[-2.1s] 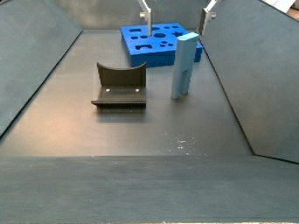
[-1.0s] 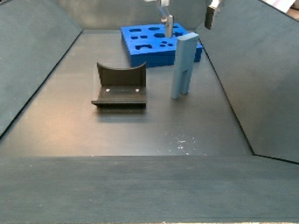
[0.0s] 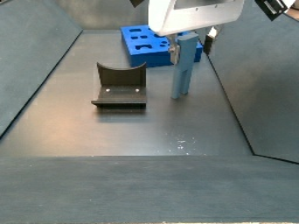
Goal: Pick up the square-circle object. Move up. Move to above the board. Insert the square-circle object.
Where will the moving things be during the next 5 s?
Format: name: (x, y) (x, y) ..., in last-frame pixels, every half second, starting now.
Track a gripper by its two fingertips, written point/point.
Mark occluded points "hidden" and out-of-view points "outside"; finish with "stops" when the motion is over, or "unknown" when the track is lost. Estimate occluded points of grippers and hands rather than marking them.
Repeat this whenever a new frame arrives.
light blue square-circle peg: (184, 65) (187, 65) (188, 63) (188, 63) (191, 61) (198, 45) (207, 29) (222, 17) (231, 10) hidden hidden
gripper: (177, 62)/(204, 53) (177, 62)/(204, 54) (185, 59)/(197, 56) (185, 58)/(198, 55) (184, 60)/(197, 56) (186, 43)/(199, 40) (205, 18)/(220, 15) outside outside outside outside

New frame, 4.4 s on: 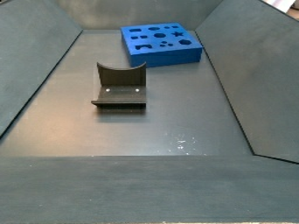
light blue square-circle peg: hidden hidden hidden (175, 2) (173, 6) (173, 6) (171, 7) (168, 9) (169, 11) (171, 12) (173, 12)

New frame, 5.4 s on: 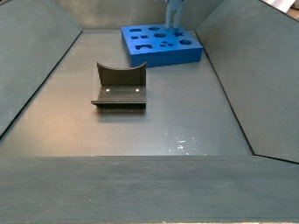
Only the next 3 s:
gripper: (169, 0)/(180, 0) (171, 2)/(181, 3) (168, 2)/(179, 2) (166, 8)/(176, 8) (164, 14)/(175, 14) stops

